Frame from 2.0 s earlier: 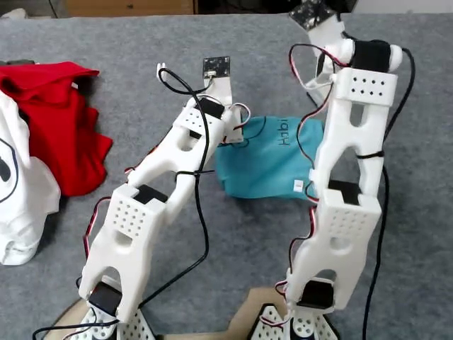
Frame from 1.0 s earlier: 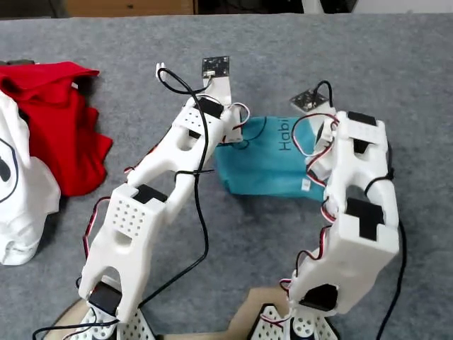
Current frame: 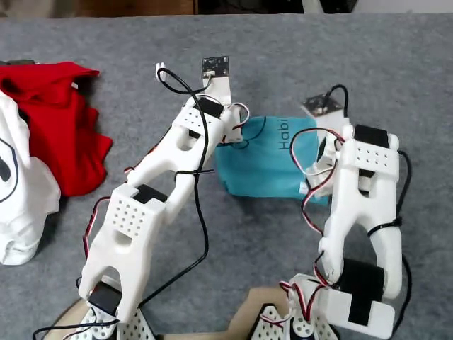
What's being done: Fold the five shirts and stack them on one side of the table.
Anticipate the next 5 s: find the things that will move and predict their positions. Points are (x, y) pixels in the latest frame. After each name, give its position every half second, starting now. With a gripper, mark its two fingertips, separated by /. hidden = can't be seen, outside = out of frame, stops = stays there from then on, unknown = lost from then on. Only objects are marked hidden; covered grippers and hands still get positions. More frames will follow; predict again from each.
teal folded shirt: (273, 157) (273, 157) (273, 157) (273, 157) (270, 155) (270, 157) (271, 156) (273, 154) (277, 153) (287, 151) (310, 168)
left gripper: (219, 144)/(224, 142) (219, 144)/(224, 142) (219, 143)/(224, 141) (219, 143)/(224, 141) (219, 143)/(224, 141) (219, 143)/(224, 141) (221, 142)/(226, 140) (224, 141)/(229, 139) (229, 139)/(234, 137) (242, 134)/(247, 132) (266, 144)/(271, 143)
right gripper: (319, 193)/(341, 186) (310, 181)/(333, 180) (301, 169)/(326, 174) (294, 165)/(320, 170) (298, 163)/(312, 166) (302, 164)/(309, 166) (306, 163)/(311, 165) (309, 161)/(315, 163) (314, 160)/(319, 162) (322, 158)/(328, 160) (345, 174)/(351, 176)

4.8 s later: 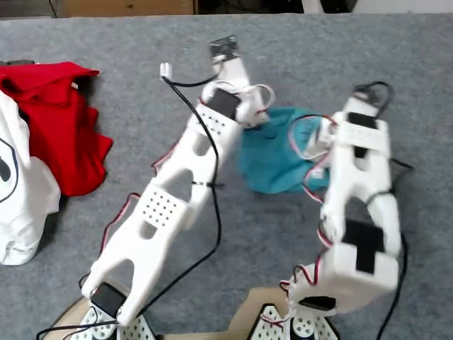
teal folded shirt: (293, 150) (336, 194) (380, 238) (406, 263) stops
white shirt with bear print: (20, 183) (20, 183) (20, 183) (20, 183) (20, 183) (20, 183) (18, 202) (16, 198) (81, 177) (95, 187) (109, 197)
left gripper: (249, 130)/(254, 129) (292, 164)/(297, 164) (336, 197)/(341, 199) (348, 205)/(367, 212) (249, 131)/(269, 133) (46, 96)/(71, 89) (3, 164)/(11, 156) (0, 163)/(6, 159) (195, 183)/(201, 180) (115, 198)/(127, 190) (34, 212)/(53, 201)
right gripper: (327, 157)/(333, 159) (372, 199)/(377, 203) (417, 242)/(422, 246) (443, 265)/(448, 271) (403, 241)/(421, 256) (361, 212)/(382, 224) (326, 199)/(351, 205) (326, 199)/(351, 205) (324, 202)/(350, 208) (272, 197)/(296, 203) (220, 193)/(243, 197)

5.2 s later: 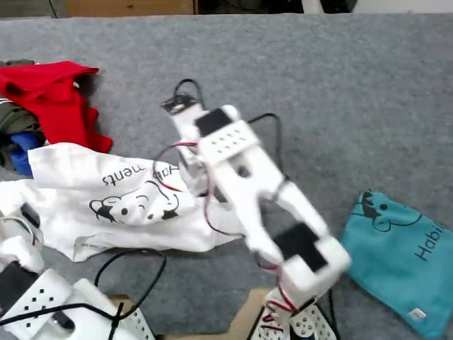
white shirt with bear print: (115, 201) (116, 199) (116, 196) (113, 193) (113, 188) (119, 186) stops
left gripper: (1, 218)/(23, 205) (24, 210)/(48, 197) (46, 202)/(72, 189) (66, 194)/(94, 180) (40, 199)/(63, 183) (0, 207)/(11, 186) outside outside outside (0, 193)/(1, 171) (25, 165)/(41, 151)
right gripper: (200, 191)/(222, 195) (179, 168)/(193, 167) (162, 147)/(169, 143) (159, 138)/(166, 134) (192, 127)/(203, 123) (207, 126)/(228, 119) (216, 172)/(231, 178) (214, 206)/(228, 200) (215, 188)/(228, 185) (217, 170)/(228, 170) (202, 156)/(216, 153)

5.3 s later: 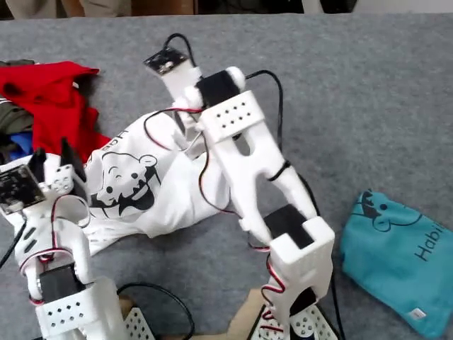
white shirt with bear print: (120, 184) (119, 184) (118, 184) (117, 184) (117, 182) (110, 183) (107, 183) (106, 183) (105, 184) (103, 185) (100, 184)
left gripper: (40, 149)/(64, 138) (70, 130)/(95, 119) (101, 111)/(126, 100) (107, 104)/(131, 93) (79, 116)/(97, 106) (100, 127)/(117, 112) (111, 134)/(129, 118) (115, 133)/(129, 123) (116, 130)/(126, 123) (116, 126)/(123, 122) (109, 122)/(114, 119)
right gripper: (194, 147)/(209, 143) (203, 153)/(216, 150) (212, 159)/(223, 157) (219, 163)/(227, 162) (220, 165)/(227, 163) (187, 177)/(193, 174) (187, 184)/(193, 180) (188, 185)/(195, 181) stops

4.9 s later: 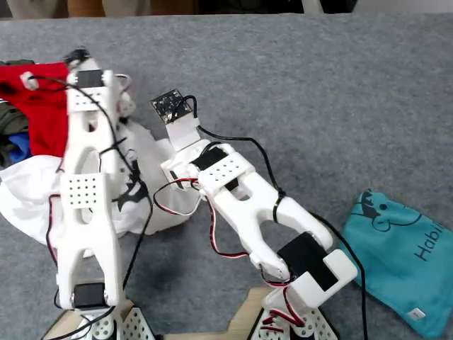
white shirt with bear print: (101, 186) (96, 179) stops
left gripper: (115, 123)/(121, 120) (82, 118)/(87, 114) (80, 121)/(86, 118) (75, 121)/(80, 118) stops
right gripper: (188, 187)/(195, 183) (188, 181)/(207, 175) (193, 171)/(215, 166) (182, 153)/(204, 155) (165, 140)/(188, 146) (163, 143)/(184, 152) (162, 147)/(180, 158) (166, 148)/(179, 156) (175, 140)/(184, 147) (172, 141)/(182, 149) (166, 146)/(173, 152)

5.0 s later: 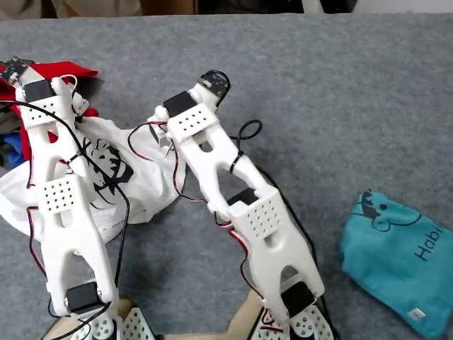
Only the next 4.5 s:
right gripper: (166, 146)/(173, 152) (180, 137)/(186, 141) (189, 131)/(197, 137) (183, 130)/(198, 141) (171, 134)/(187, 146) (169, 133)/(186, 144) (171, 134)/(183, 142) (174, 136)/(180, 140) (186, 125)/(193, 129) (186, 131)/(193, 135)

